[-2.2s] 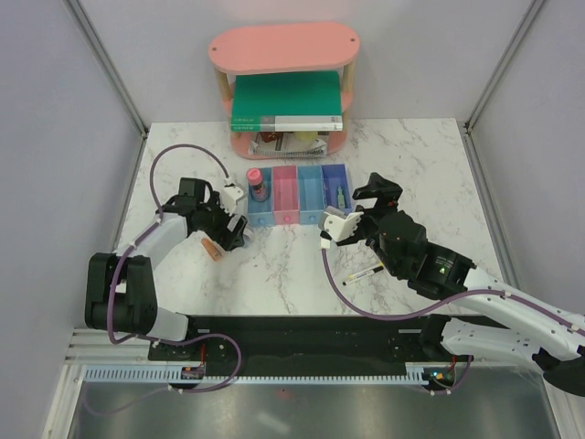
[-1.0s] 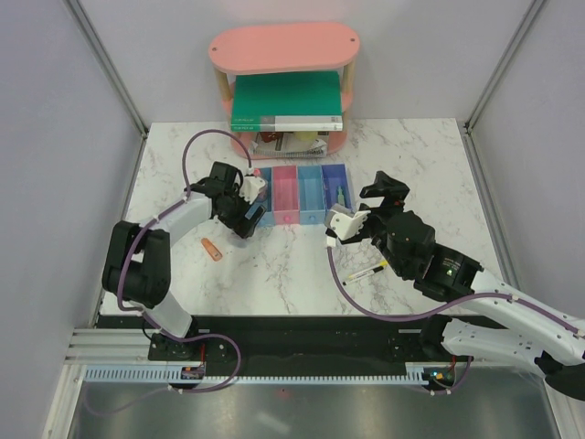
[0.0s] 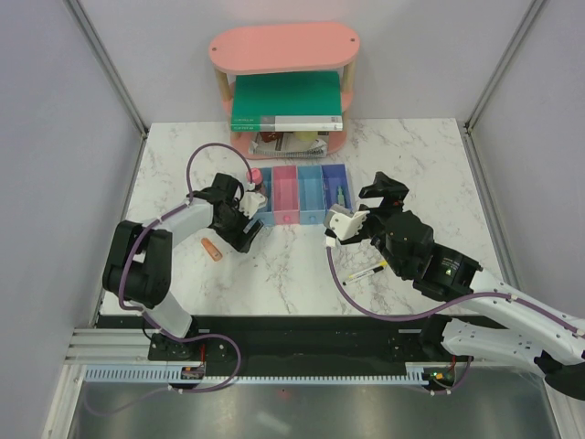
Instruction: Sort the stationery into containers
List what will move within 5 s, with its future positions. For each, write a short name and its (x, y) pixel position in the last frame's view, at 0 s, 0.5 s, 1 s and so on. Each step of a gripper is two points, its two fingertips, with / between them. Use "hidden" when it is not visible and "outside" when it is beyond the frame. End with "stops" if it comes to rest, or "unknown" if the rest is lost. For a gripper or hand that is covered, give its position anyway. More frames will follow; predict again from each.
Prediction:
clear jar of paper clips: hidden hidden hidden hidden (240, 196) (248, 192) (256, 190) (257, 189) (257, 187) (287, 168) (298, 178)
robot's left gripper: (231, 235)/(248, 250) (232, 236)/(245, 248) (232, 221)/(244, 236) (227, 206)/(237, 229) (233, 183)/(243, 210) (252, 179)/(258, 207) (260, 178)/(264, 206) (257, 174)/(263, 202) (258, 169)/(265, 202) (252, 191)/(265, 232) (304, 172)/(306, 207)
robot's right gripper: (361, 203)/(376, 173) (362, 204)/(377, 173) (357, 215)/(372, 182) (320, 214)/(338, 177) (279, 215)/(291, 177) (253, 211)/(263, 176) (245, 205)/(259, 172) (249, 205)/(262, 176) (252, 199)/(262, 180) (284, 179)/(296, 159) (292, 193)/(300, 170)

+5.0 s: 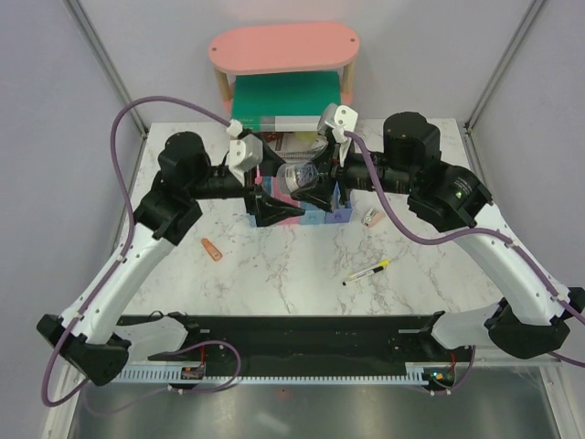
clear jar of paper clips: (297, 177) (310, 180) (313, 159) (305, 151) (304, 152) (304, 149) (305, 148) stops
robot's left gripper: (302, 175)/(305, 211) (299, 162)/(294, 194) (295, 160)/(290, 193) (302, 145)/(298, 177) (301, 140)/(297, 174) (300, 135)/(296, 170) (301, 137)/(299, 167) (302, 136)/(300, 163) (304, 139)/(301, 165) (299, 139)/(298, 163) (300, 132)/(305, 153)
robot's right gripper: (292, 193)/(300, 169) (304, 195)/(312, 169) (308, 171)/(317, 151) (299, 165)/(303, 149) (301, 162)/(304, 148) (301, 161)/(304, 148) (300, 159)/(303, 147) (301, 158)/(303, 146) (303, 158)/(308, 138) (338, 145)/(350, 127) (375, 156)/(406, 132)

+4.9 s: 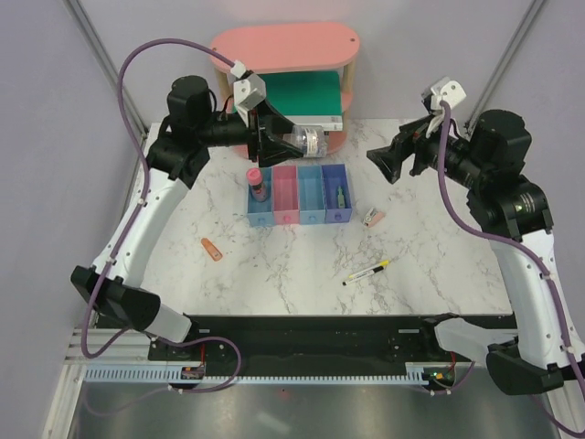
clear jar of paper clips: (307, 141) (305, 165) (307, 177) hidden hidden hidden hidden hidden (310, 181) stops
robot's left gripper: (300, 131)/(304, 153) (298, 156)/(306, 174) (298, 167)/(305, 184) (303, 170)/(309, 187) (306, 176)/(310, 194) (307, 170)/(310, 188) (307, 167)/(311, 187) (305, 161)/(312, 188) (287, 151)/(297, 185) (268, 167)/(277, 202) (266, 168)/(275, 203)
robot's right gripper: (370, 151)/(400, 127) (394, 178)/(428, 155) (401, 199)/(433, 176) (401, 201)/(433, 177) (401, 204)/(432, 181) (398, 207)/(429, 183) (396, 211)/(426, 188) (382, 216)/(410, 197) (383, 213)/(407, 210) (367, 216)/(385, 220) (369, 218)/(384, 224)

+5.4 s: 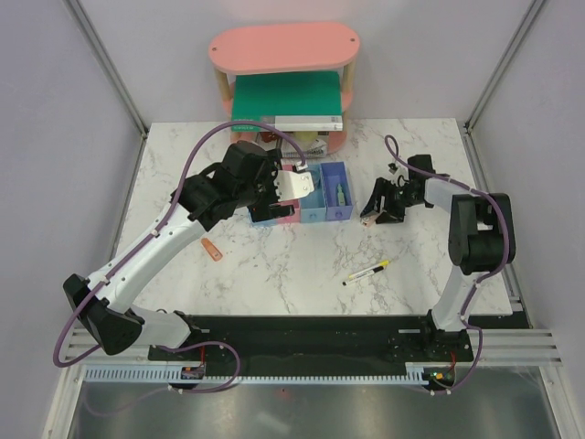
small pink stapler: (372, 218) (364, 214) (361, 211) (362, 209) (363, 208) (363, 209) (363, 209) (364, 208) hidden hidden hidden
robot's right gripper: (362, 215)/(376, 222) (361, 212)/(367, 215) (364, 209)/(367, 210) (369, 203)/(372, 203) (375, 195)/(388, 191) (363, 204)/(375, 201) (364, 201)/(367, 200) (372, 197)/(375, 196) (396, 191)/(399, 190) (413, 197)/(415, 194) (408, 200)/(415, 193)

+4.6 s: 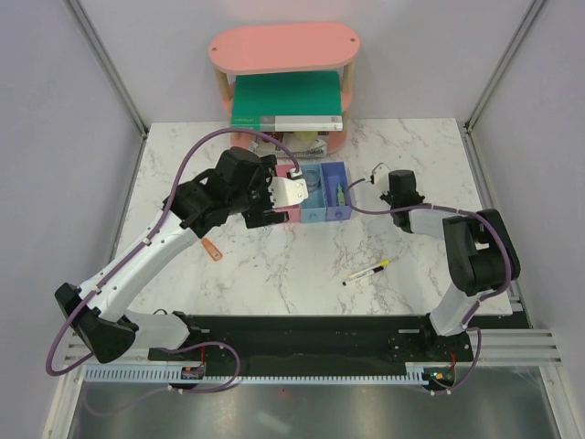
robot's left gripper: (261, 174)/(269, 210) (261, 174)/(269, 210) (261, 174)/(269, 210) (261, 175)/(268, 211) (264, 172)/(270, 208) (261, 175)/(268, 211) (247, 189)/(254, 226) (245, 200)/(251, 237) (244, 200)/(250, 237) (237, 202)/(245, 237) (210, 221)/(230, 241)
robot's right gripper: (412, 198)/(414, 196) (407, 200)/(415, 192) (403, 197)/(419, 184) (409, 206)/(427, 190) (414, 206)/(421, 201) (389, 190)/(395, 182) (334, 193)/(339, 185) (313, 197)/(317, 188) (311, 206)/(316, 195) (310, 202)/(317, 187) (341, 192)/(353, 169)

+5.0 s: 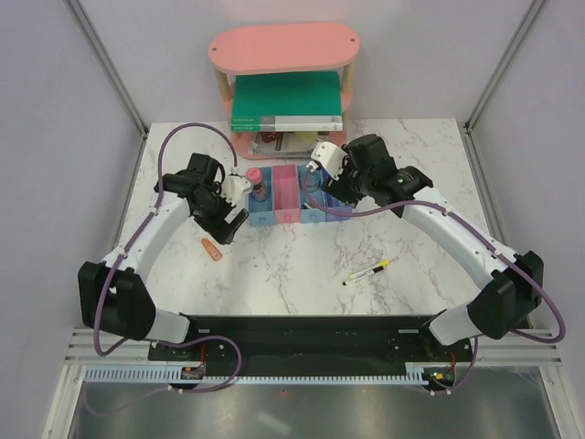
orange highlighter: (212, 249) (212, 249) (212, 249) (212, 249) (212, 249) (212, 248) (214, 232) (229, 192) (278, 174) (324, 178) (344, 191)
robot's left gripper: (210, 222)/(230, 241) (203, 238)/(229, 243) (202, 244)/(229, 247) (202, 251)/(228, 254) (202, 251)/(226, 255) (212, 252)/(216, 253) (213, 241)/(215, 242) (219, 204)/(223, 206) (285, 177)/(288, 181) (332, 175)/(334, 178) (337, 199)/(340, 202)
robot's right gripper: (341, 192)/(353, 169) (348, 193)/(360, 169) (349, 197)/(361, 173) (350, 199)/(362, 175) (349, 200)/(361, 175) (347, 201)/(359, 176) (347, 201)/(360, 177) (351, 203)/(363, 179) (390, 188)/(413, 174) (402, 195)/(426, 184) (401, 199)/(425, 188)

